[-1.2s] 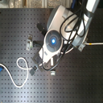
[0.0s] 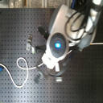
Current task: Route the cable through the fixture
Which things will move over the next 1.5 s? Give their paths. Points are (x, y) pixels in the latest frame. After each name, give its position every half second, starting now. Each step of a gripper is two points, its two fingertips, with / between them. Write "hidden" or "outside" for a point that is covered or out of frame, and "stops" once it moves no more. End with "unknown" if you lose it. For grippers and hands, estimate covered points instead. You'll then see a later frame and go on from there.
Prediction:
white cable: (47, 60) (49, 56) (49, 55) (48, 54)
robot's right gripper: (56, 50)/(57, 49) (63, 48)/(63, 47) (59, 44)/(60, 43) (57, 40)/(58, 39)

